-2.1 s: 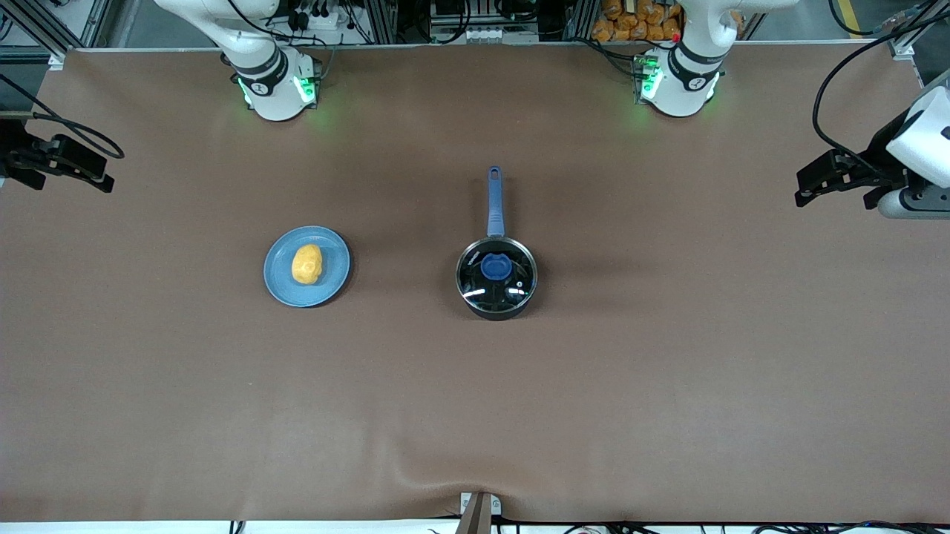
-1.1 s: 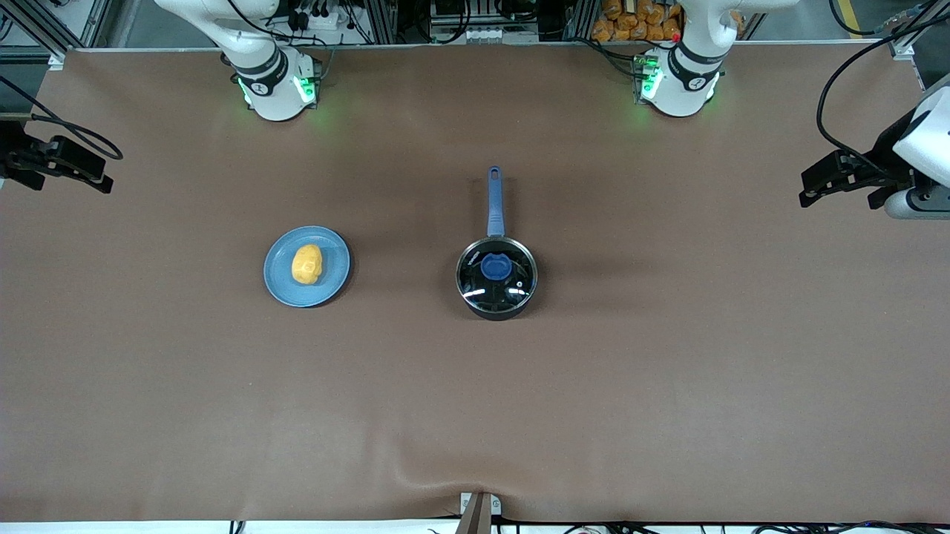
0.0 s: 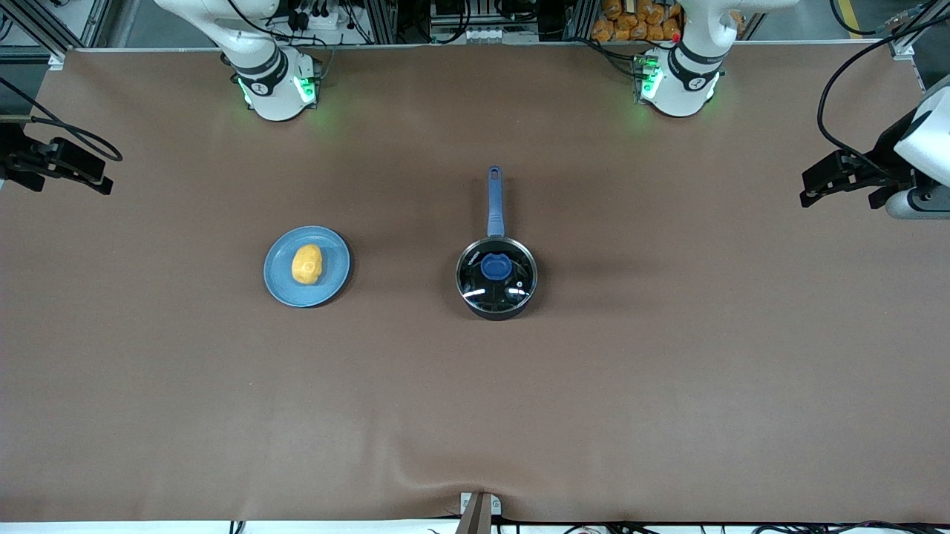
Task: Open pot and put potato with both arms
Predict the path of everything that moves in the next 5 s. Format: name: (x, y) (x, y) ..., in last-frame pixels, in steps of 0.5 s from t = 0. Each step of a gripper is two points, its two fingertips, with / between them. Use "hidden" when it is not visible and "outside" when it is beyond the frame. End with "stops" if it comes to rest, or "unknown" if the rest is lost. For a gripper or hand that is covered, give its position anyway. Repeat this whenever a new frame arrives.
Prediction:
glass lid with blue knob: (496, 274) (496, 274) (496, 274) (496, 274) (496, 274) (496, 274) (496, 274) (497, 275) (501, 275) (505, 276) (582, 288)
robot's left gripper: (805, 203)/(868, 203) (759, 198)/(820, 200) (622, 204)/(676, 202) (535, 231)/(584, 225) (494, 242)/(539, 237) (479, 261)/(522, 255) (473, 266)/(514, 260) (474, 268)/(515, 262) (480, 269)/(510, 264) (488, 270)/(518, 264) (556, 284)/(588, 275)
robot's right gripper: (46, 186)/(109, 189) (46, 186)/(109, 189) (45, 187)/(108, 190) (46, 187)/(109, 190) (45, 187)/(108, 190) (45, 187)/(108, 190) (47, 189)/(110, 192) (50, 191)/(112, 194) (62, 200)/(123, 202) (87, 211)/(146, 212) (148, 237)/(196, 238)

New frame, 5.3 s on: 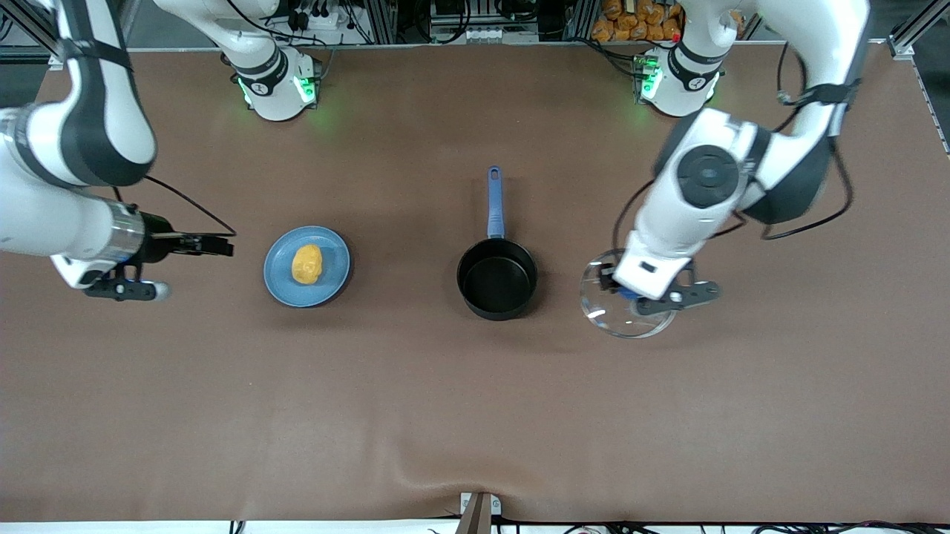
glass lid with blue knob: (626, 295) (672, 291) stops
yellow potato: (307, 264) (307, 264) (307, 264) (311, 264) (316, 264) (334, 263) (434, 260) (498, 273) stops
robot's left gripper: (612, 288)/(644, 281) (659, 285)/(690, 280) (657, 283)/(686, 279) (659, 286)/(686, 283) (657, 287)/(692, 284) (674, 293)/(712, 288) (718, 273)/(763, 267) (775, 234)/(827, 227) (789, 221)/(847, 215) (795, 217)/(855, 213) (804, 206)/(867, 200)
robot's right gripper: (185, 248)/(228, 250) (243, 254)/(281, 258) (275, 256)/(312, 259) (282, 264)/(318, 267) (292, 266)/(316, 268) (312, 267)/(338, 270) (424, 262)/(454, 263) (486, 277)/(514, 276) stops

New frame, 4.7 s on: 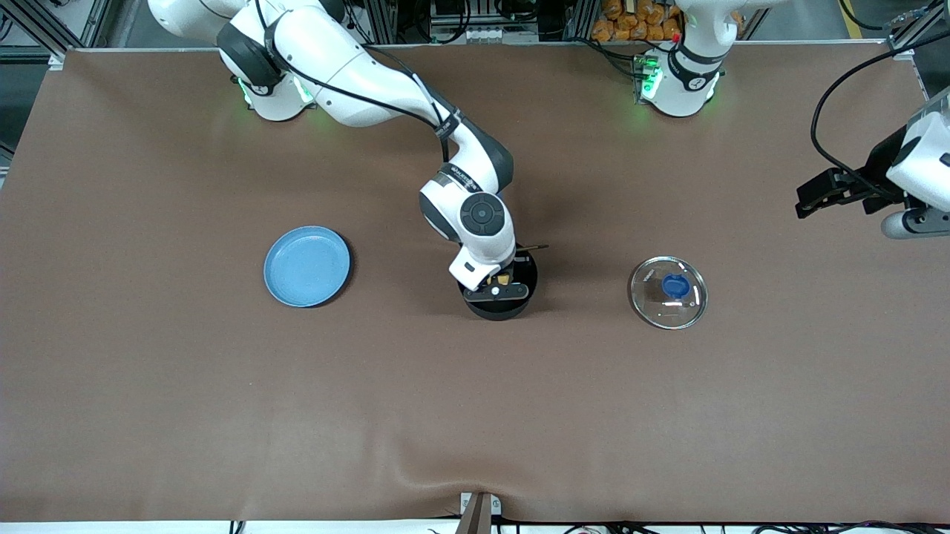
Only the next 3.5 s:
robot's right gripper: (487, 275)/(512, 274) (482, 276)/(519, 274) (484, 270)/(526, 267) (397, 278)/(448, 282) (262, 272)/(317, 285) (155, 257)/(213, 268) (142, 223)/(201, 231) (105, 193)/(167, 199)

